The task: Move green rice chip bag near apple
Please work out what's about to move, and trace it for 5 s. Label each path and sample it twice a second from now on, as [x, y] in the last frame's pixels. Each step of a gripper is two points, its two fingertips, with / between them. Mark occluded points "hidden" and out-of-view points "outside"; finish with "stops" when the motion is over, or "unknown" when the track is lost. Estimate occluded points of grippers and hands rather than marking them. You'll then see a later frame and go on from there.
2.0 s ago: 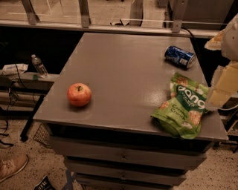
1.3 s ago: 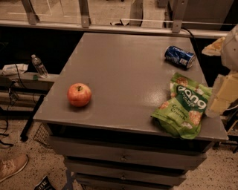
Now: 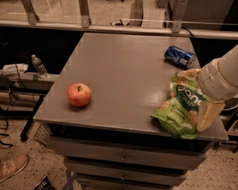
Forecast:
green rice chip bag: [185, 106] [185, 106] [185, 106] [185, 106] [185, 106] [185, 106] [181, 104] [179, 98] [178, 95] [176, 94] [168, 89]
robot gripper with yellow fingers: [178, 75]/[199, 130] [176, 74]/[201, 128] [178, 74]/[205, 127] [177, 76]/[212, 124] [170, 79]/[213, 122] [166, 86]/[207, 121] [168, 95]/[197, 117] [167, 90]/[190, 108] [168, 88]/[188, 104] [166, 87]/[185, 101] [158, 82]/[178, 94]

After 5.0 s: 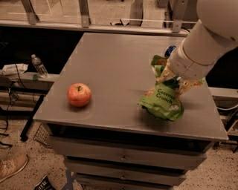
green rice chip bag: [168, 89] [157, 84] [147, 84] [138, 81] [128, 79] [123, 80] [118, 81] [113, 82] [109, 82] [107, 85] [105, 85]
robot gripper with yellow fingers: [158, 82]/[178, 94] [147, 79]/[167, 89] [136, 79]/[157, 87] [126, 78]/[147, 84] [116, 76]/[137, 82] [112, 77]/[132, 83] [107, 78]/[127, 84] [102, 78]/[122, 84] [97, 79]/[118, 84] [96, 82]/[116, 86] [94, 82]/[114, 87]

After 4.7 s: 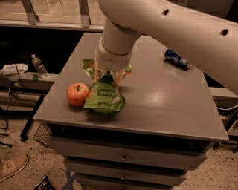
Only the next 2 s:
green rice chip bag: [106, 85] [104, 85] [103, 85] [104, 89] [104, 90]
robot gripper with yellow fingers: [95, 82]/[115, 86] [94, 82]/[114, 87] [92, 82]/[112, 87] [87, 81]/[119, 87] [75, 75]/[133, 86]

